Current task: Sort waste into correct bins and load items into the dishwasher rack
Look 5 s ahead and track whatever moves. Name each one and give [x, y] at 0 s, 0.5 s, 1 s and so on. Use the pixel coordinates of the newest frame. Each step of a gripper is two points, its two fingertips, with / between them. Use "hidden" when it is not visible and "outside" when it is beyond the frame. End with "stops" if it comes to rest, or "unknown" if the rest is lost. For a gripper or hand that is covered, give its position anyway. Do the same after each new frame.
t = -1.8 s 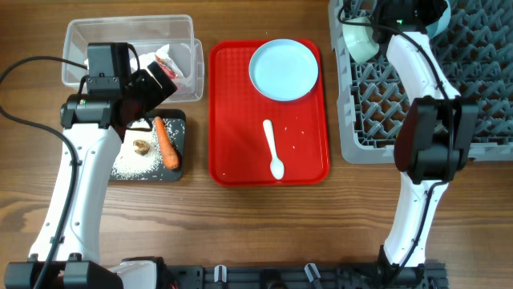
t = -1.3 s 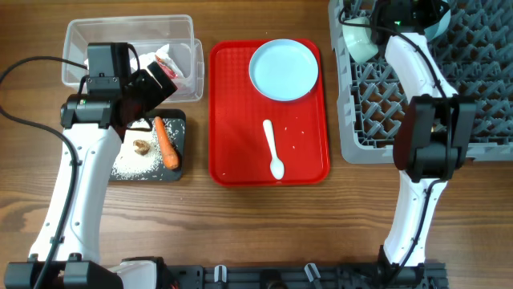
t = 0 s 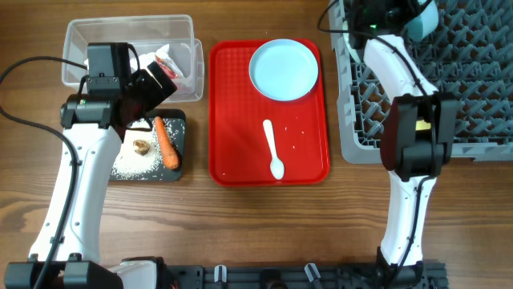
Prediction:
light blue plate: [284, 70] [284, 70] [284, 70] [284, 70] [284, 70] [284, 70] [284, 70] [284, 70] [284, 70] [274, 71] [253, 81]
light blue bowl: [419, 19] [410, 27] [401, 35] stops
robot's right gripper: [419, 4]/outside [402, 10]/outside outside outside [297, 44]/[329, 23] [270, 89]/[305, 81] [276, 85]/[301, 93] [281, 83]/[306, 95] [278, 92]/[297, 107] [282, 98]/[286, 101] [278, 99]/[278, 99]

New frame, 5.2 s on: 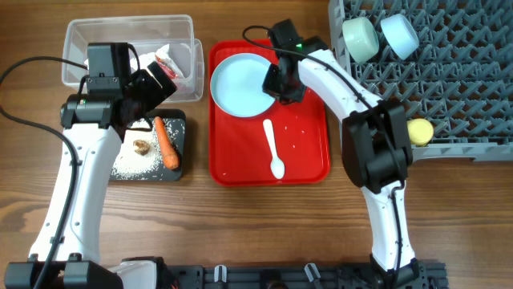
light blue plate: [244, 85] [280, 48] [362, 3] [420, 5] [479, 7] [464, 10] [449, 13] [455, 23] [451, 35] stops
robot's right gripper: [277, 95]/[278, 95] [316, 51]/[317, 51] outside outside outside outside outside [502, 3]/[502, 3] [479, 18]/[493, 15] [435, 10]/[484, 3] [309, 43]/[344, 38]

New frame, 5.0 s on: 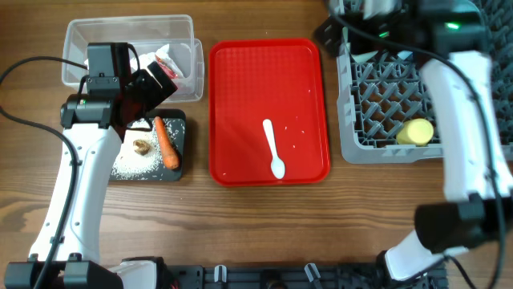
white plastic spoon: [273, 150] [273, 150] [273, 150] [277, 147] [284, 142] [287, 128] [317, 98] [358, 86] [381, 93] [357, 108] hidden
robot's right gripper: [309, 43]/[344, 38] [260, 123]/[287, 115] [268, 156]/[294, 147] [277, 153]/[292, 146] [285, 147]/[287, 147] [290, 134]/[292, 134] [305, 96]/[307, 96] [385, 73]/[387, 73] [379, 92]/[381, 93] [370, 92]/[380, 94] [362, 93]/[382, 96]

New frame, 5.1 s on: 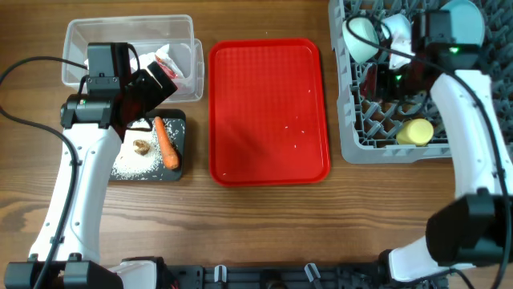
robot's left gripper: [134, 106]/[167, 80] [134, 106]/[167, 80] [134, 106]/[167, 80] [134, 106]/[167, 80] [134, 106]/[167, 80] [134, 106]/[167, 80] [134, 106]/[167, 80] [134, 106]/[167, 80] [132, 81]/[165, 59] [120, 135]/[153, 123] [120, 153]/[154, 143]
robot's right gripper: [364, 88]/[386, 91] [383, 84]/[431, 91] [408, 77]/[468, 76] [389, 104]/[444, 98] [364, 146]/[410, 139] [359, 150]/[403, 144] stops

